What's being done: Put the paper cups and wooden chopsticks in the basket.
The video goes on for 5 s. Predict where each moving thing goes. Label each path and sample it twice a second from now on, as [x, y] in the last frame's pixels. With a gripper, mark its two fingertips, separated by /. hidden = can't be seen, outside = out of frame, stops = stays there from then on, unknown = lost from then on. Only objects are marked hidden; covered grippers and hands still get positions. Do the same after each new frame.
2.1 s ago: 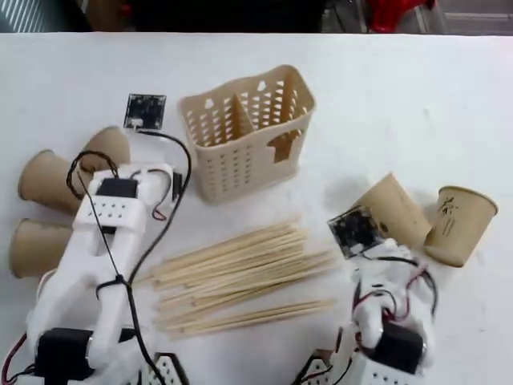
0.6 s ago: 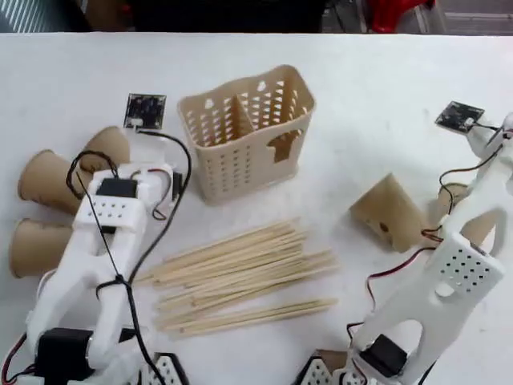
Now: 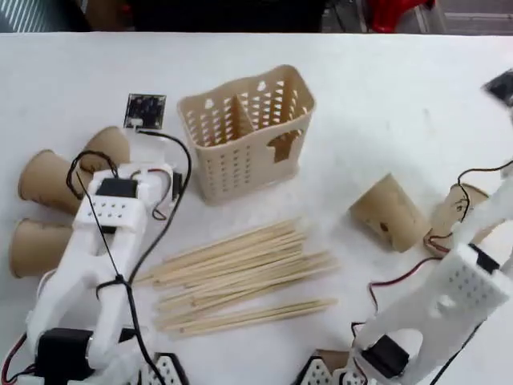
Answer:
brown paper cup: [460, 223] [458, 225] [456, 225] [455, 225] [457, 224] [462, 224] [455, 232] [459, 221] stops
brown paper cup: [391, 213] [391, 213] [391, 213] [391, 213] [391, 213] [389, 215] [378, 224] [375, 229] stops
right gripper: [483, 195]/[503, 204] [454, 217]/[476, 212] [443, 230]/[467, 218] [444, 236]/[469, 223] [439, 247]/[461, 231] [420, 262]/[440, 246] [393, 295]/[409, 280] [389, 287]/[403, 274] [447, 227]/[463, 214] [474, 194]/[489, 182] [466, 197]/[483, 185]

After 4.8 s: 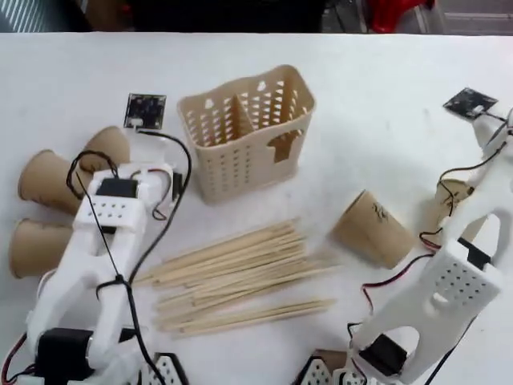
brown paper cup: [458, 218] [456, 221] [457, 225] [462, 230] [466, 234] [462, 231] [459, 228] [465, 233] [465, 233] [471, 237] [472, 238]
right gripper: [470, 197]/[486, 184] [461, 198]/[479, 186] [463, 208]/[482, 195] [481, 231]/[500, 213] [492, 249]/[511, 227] [489, 247]/[507, 225] [491, 237]/[507, 217] [494, 222]/[507, 207] [462, 214]/[486, 208] [474, 225]/[499, 215] [487, 221]/[503, 215]

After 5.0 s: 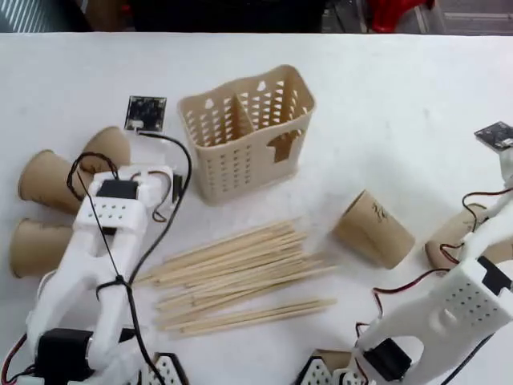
brown paper cup: [472, 238] [507, 195] hidden hidden hidden hidden hidden hidden hidden hidden hidden
right gripper: [487, 221]/[503, 215] [511, 197]/[511, 191] outside outside outside outside outside [505, 217]/[511, 209] outside outside outside

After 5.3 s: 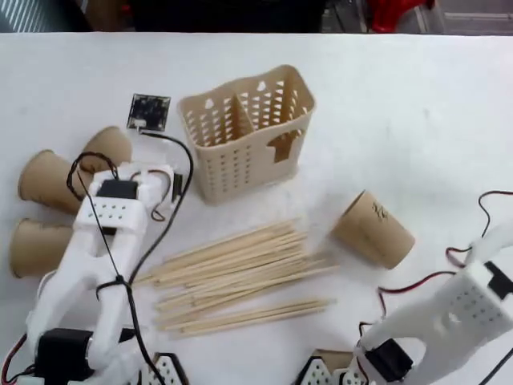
brown paper cup: [374, 229] [374, 229] [374, 229] [378, 233] [400, 256] [440, 285] [443, 278] [440, 280] [436, 281] [435, 279] [433, 276]
right gripper: outside [505, 221]/[511, 221] [330, 228]/[361, 206] [335, 231]/[364, 215] [378, 235]/[401, 230] [425, 259]/[444, 251] [426, 270]/[452, 256] [420, 248]/[449, 256] [425, 232]/[451, 257] [441, 238]/[464, 261] [457, 245]/[478, 265]

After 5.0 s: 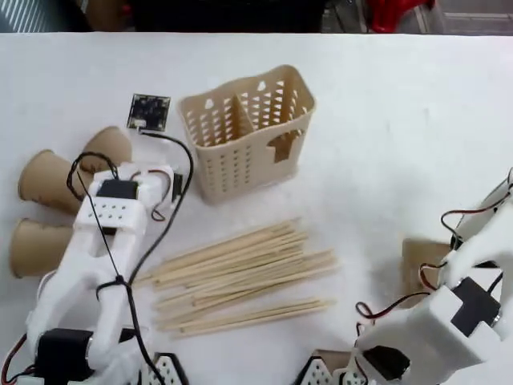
brown paper cup: [433, 276] [360, 165] [286, 55] [282, 76] [285, 99] [275, 104] stops
left gripper: [155, 185]/[143, 184] [155, 185]/[143, 184] [155, 185]/[143, 184] [155, 185]/[143, 184] [155, 185]/[143, 184] [155, 185]/[143, 184] [155, 185]/[143, 184] [155, 187]/[144, 186] [143, 182]/[131, 181] [112, 167]/[99, 168] [77, 152]/[46, 172]
right gripper: [457, 245]/[478, 265] [384, 150]/[406, 158] [311, 56]/[333, 51] [301, 70]/[321, 66] [297, 88]/[314, 83] [294, 68]/[318, 79] [342, 163]/[371, 169] [328, 250]/[346, 250] [324, 264]/[338, 259] [323, 271]/[337, 265] [323, 271]/[337, 265]

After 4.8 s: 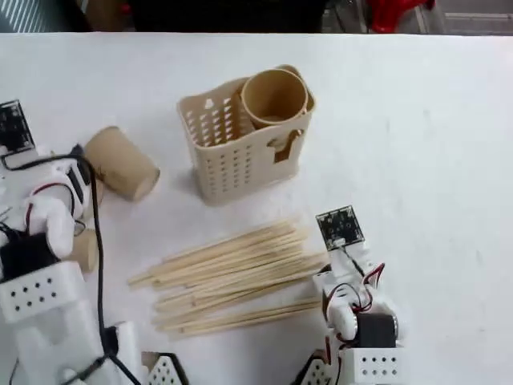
brown paper cup: [52, 249] [52, 249] [52, 249] [52, 249] [53, 249] [54, 249] [33, 232] hidden [64, 87] [117, 85] [204, 83]
brown paper cup: [60, 184] [60, 184] [60, 184] [60, 184] [60, 184] [60, 184] [64, 173] stops
brown paper cup: [119, 163] [119, 163] [119, 163] [119, 163] [119, 163] [119, 163] [128, 156] [135, 150] stops
left gripper: [79, 149]/[53, 175] [74, 157]/[37, 168] [75, 167]/[37, 172] [69, 198]/[30, 192] [65, 229]/[30, 207] [62, 260]/[31, 219] [30, 253]/[14, 216] [6, 233]/[1, 207] [35, 166]/[17, 149] [111, 119]/[84, 106] [202, 110]/[177, 94]

